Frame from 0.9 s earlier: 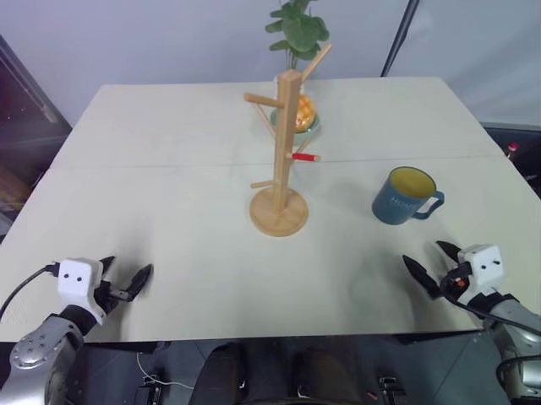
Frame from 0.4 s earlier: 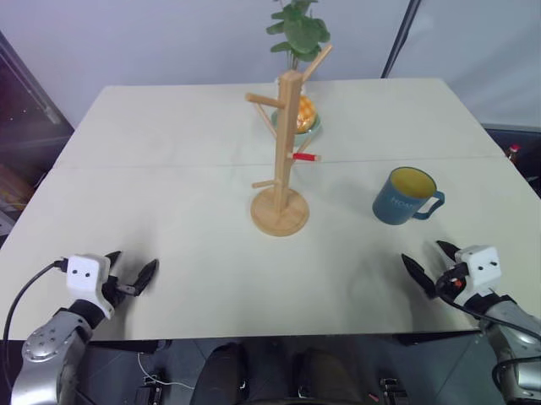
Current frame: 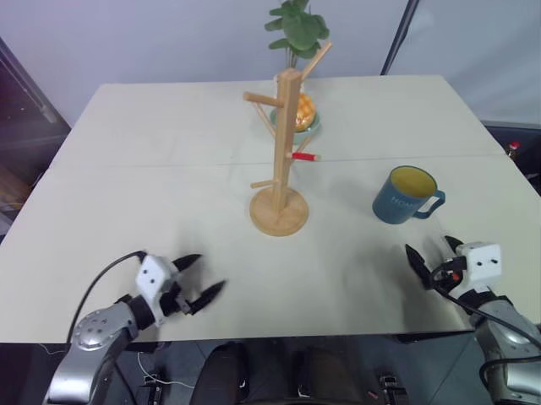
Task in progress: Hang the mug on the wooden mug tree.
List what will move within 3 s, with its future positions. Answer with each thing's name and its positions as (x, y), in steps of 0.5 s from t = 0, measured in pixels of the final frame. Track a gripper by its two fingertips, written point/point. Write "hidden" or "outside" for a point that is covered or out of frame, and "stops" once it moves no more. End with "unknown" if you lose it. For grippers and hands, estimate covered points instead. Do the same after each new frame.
blue mug with yellow interior: (406, 195) (406, 195) (406, 195) (406, 195) (371, 193) (337, 191) (317, 186)
left gripper: (202, 255)/(227, 281) (257, 230)/(276, 271) (260, 227)/(277, 268) (263, 222)/(281, 264) (250, 213)/(268, 253) (236, 204)/(255, 242) (229, 198)/(249, 236)
right gripper: (406, 244)/(445, 235) (417, 213)/(461, 213) (417, 213)/(457, 214) (422, 205)/(440, 197) (390, 188)/(402, 181) (358, 172)/(364, 165) (340, 161)/(344, 155)

